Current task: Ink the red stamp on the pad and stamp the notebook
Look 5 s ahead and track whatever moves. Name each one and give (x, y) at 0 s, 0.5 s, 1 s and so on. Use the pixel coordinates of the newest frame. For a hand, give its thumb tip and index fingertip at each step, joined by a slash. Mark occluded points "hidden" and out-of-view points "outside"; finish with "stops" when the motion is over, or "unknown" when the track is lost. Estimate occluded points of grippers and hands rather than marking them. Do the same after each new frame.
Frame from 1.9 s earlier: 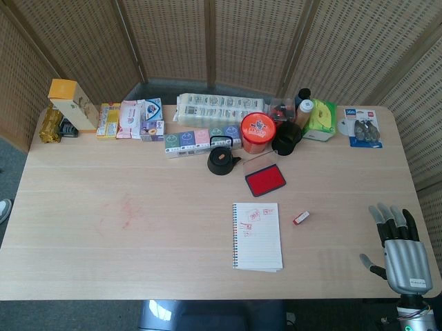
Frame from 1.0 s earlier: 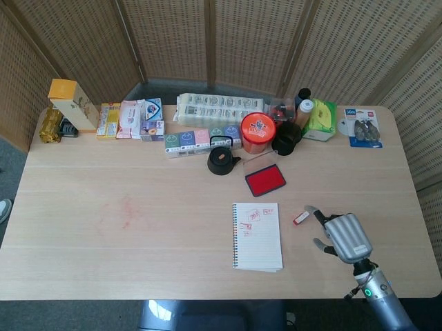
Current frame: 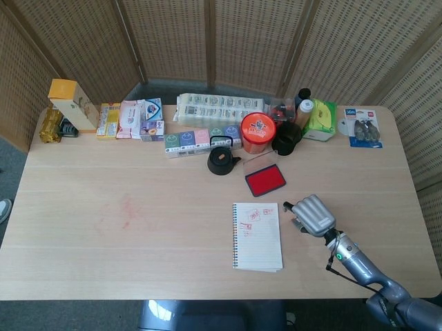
small red and white stamp: hidden (301, 218) (301, 218) (301, 218) (301, 218) (301, 218) (301, 217) (301, 217) (295, 213) (275, 194) (268, 182)
right robot hand: (293, 220)/(285, 210) (297, 221)/(289, 213) (301, 220)/(294, 211) (303, 221)/(296, 214) (305, 220)/(298, 212) (305, 220)/(297, 212) (304, 220)/(298, 213) (304, 219)/(299, 213) (299, 215)/(294, 209) (278, 197)/(273, 189) (270, 185)/(266, 177)

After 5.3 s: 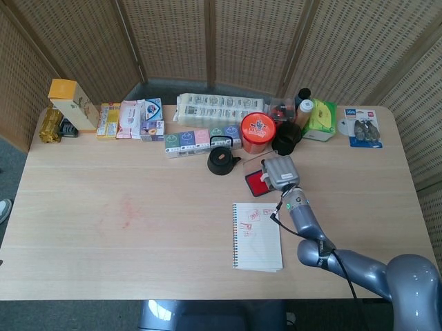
small red and white stamp: (266, 176) (266, 179) (264, 180) (261, 182) (262, 196) (269, 221) (273, 228) (272, 229) (267, 232) (260, 237) (253, 248)
right robot hand: (267, 179)/(264, 172) (267, 181)/(264, 174) (265, 182)/(262, 175) (262, 185)/(260, 177) (264, 199)/(260, 190) (270, 223)/(264, 216) (275, 230)/(269, 223) (273, 231)/(268, 224) (268, 233)/(262, 226) (262, 239)/(256, 232) (255, 249)/(249, 243)

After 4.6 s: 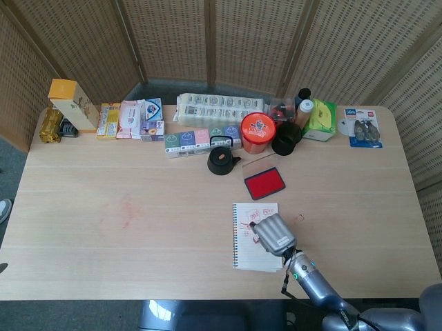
small red and white stamp: (258, 239) (251, 250) (253, 252) (253, 254) (253, 254) (253, 253) (253, 254) (253, 251) (267, 222) (300, 198) (307, 196)
right robot hand: (260, 240)/(255, 233) (253, 252)/(247, 246) (255, 254)/(248, 247) (256, 255)/(249, 249) (256, 255)/(250, 250) (256, 255)/(251, 249) (255, 256)/(250, 250) (255, 253)/(250, 247) (269, 225)/(265, 217) (302, 201)/(298, 192) (309, 199)/(306, 191)

